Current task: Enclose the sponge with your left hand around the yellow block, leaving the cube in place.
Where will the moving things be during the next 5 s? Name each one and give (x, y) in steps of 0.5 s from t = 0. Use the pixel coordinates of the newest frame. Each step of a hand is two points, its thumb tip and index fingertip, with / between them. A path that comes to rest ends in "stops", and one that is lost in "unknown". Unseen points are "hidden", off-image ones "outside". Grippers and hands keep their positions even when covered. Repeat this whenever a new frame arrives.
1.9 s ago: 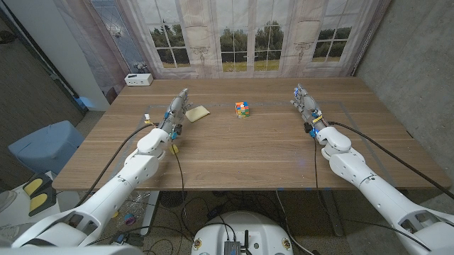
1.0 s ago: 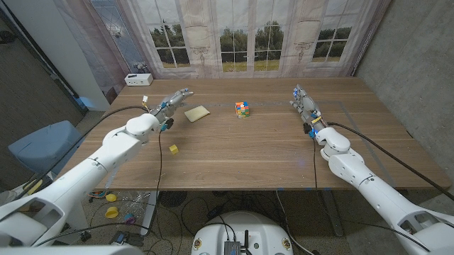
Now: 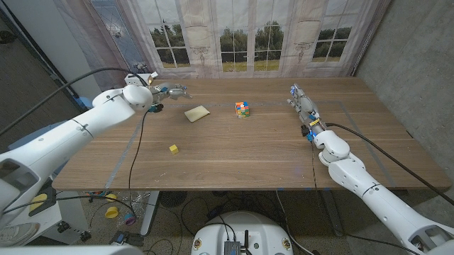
left robot hand: (177, 99)/(192, 97) (172, 95)/(188, 97) (184, 99)/(189, 88) (185, 102)/(191, 89) (181, 104)/(192, 89) (181, 106)/(195, 91) (184, 111)/(201, 96) (186, 115)/(205, 100) (187, 119)/(207, 105) (188, 123)/(210, 109) (193, 121)/(212, 108)
right robot hand: (287, 100)/(294, 84) (284, 98)/(290, 82) (281, 98)/(286, 83) (278, 100)/(282, 86) (275, 99)/(278, 85) (272, 97)/(271, 83) (271, 94)/(267, 81) (269, 93)/(263, 79) (268, 93)/(260, 76) (265, 93)/(258, 74) (264, 92)/(257, 72)

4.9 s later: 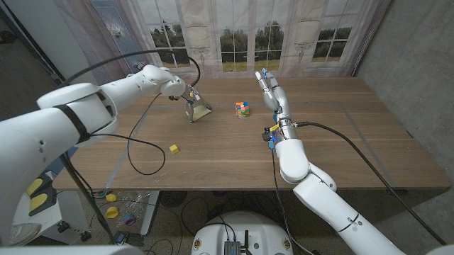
pale yellow sponge: (199, 112) (201, 108) (199, 108) (200, 106) (203, 104) (204, 106) (201, 113) (197, 120) (190, 128) (183, 137) (177, 143)
left robot hand: (192, 122)/(211, 109) (196, 118)/(214, 106) (197, 118)/(210, 106) (199, 115)/(211, 103) (203, 112)/(215, 100) (206, 115)/(216, 101) (205, 121)/(214, 107) (202, 128)/(210, 113) (196, 137)/(203, 123) (190, 145)/(196, 130) (183, 151)/(188, 137)
right robot hand: (264, 92)/(257, 72) (265, 91)/(257, 71) (266, 91)/(258, 72) (268, 90)/(263, 74) (273, 88)/(273, 73) (278, 87)/(282, 72) (282, 85)/(288, 71) (285, 83)/(290, 68) (283, 80)/(289, 66) (281, 78)/(286, 64) (280, 76)/(285, 62)

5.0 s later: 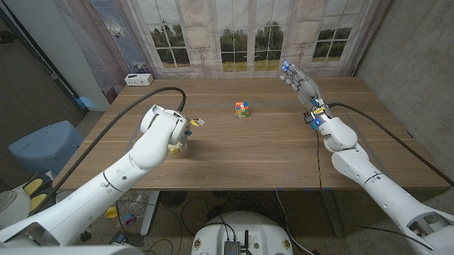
pale yellow sponge: (177, 143) (176, 146) (175, 149) (174, 151) (174, 151) hidden hidden hidden (181, 140) (181, 130) (182, 117)
left robot hand: (183, 151)/(188, 137) (181, 154)/(185, 139) (178, 157)/(183, 142) (177, 160)/(181, 145) (177, 159)/(180, 145) (176, 157)/(178, 145) (176, 154)/(178, 145) (178, 150)/(180, 141) (181, 145)/(182, 137) (184, 134)/(183, 125) (188, 120)/(185, 111)

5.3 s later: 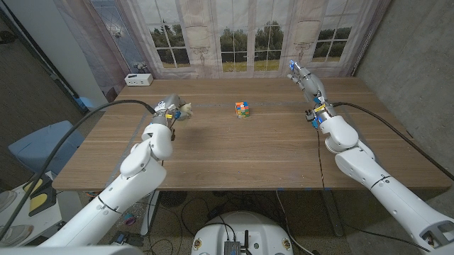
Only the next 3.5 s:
pale yellow sponge: (184, 111) (187, 103) (189, 97) (191, 92) (193, 87) (195, 85) (197, 83) (199, 80)
left robot hand: (191, 114)/(186, 106) (195, 104)/(187, 96) (197, 96)/(189, 89) (199, 90)/(190, 84) (201, 86)/(192, 80) (203, 83)/(195, 78) (206, 81)/(197, 75) (206, 79)/(199, 72)
right robot hand: (287, 76)/(292, 61) (289, 78)/(293, 63) (290, 80)/(295, 65) (291, 81)/(297, 67) (292, 82)/(297, 68) (291, 84)/(297, 70) (291, 87)/(295, 72) (290, 89)/(294, 74)

